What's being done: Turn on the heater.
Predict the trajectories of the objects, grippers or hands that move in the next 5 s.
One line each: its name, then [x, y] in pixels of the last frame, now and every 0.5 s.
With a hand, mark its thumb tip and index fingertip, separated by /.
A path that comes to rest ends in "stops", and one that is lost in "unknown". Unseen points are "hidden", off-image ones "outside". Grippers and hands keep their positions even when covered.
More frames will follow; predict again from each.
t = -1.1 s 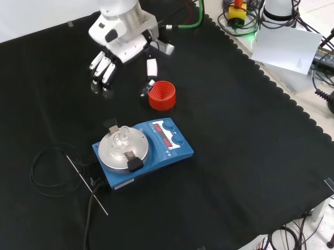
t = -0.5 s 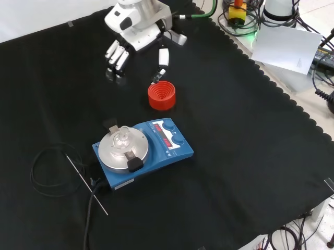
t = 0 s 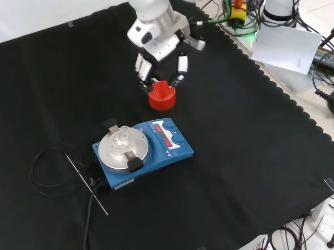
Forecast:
white five-fingered robot hand: [171, 86]/[149, 91] [186, 94]/[166, 101] [194, 103]/[171, 113] [198, 108]/[174, 120] [200, 111]/[178, 127] [202, 113]/[180, 129] [201, 115]/[179, 132] [199, 117]/[178, 134] [199, 117]/[177, 135] [199, 118]/[177, 136] [198, 120]/[177, 138]

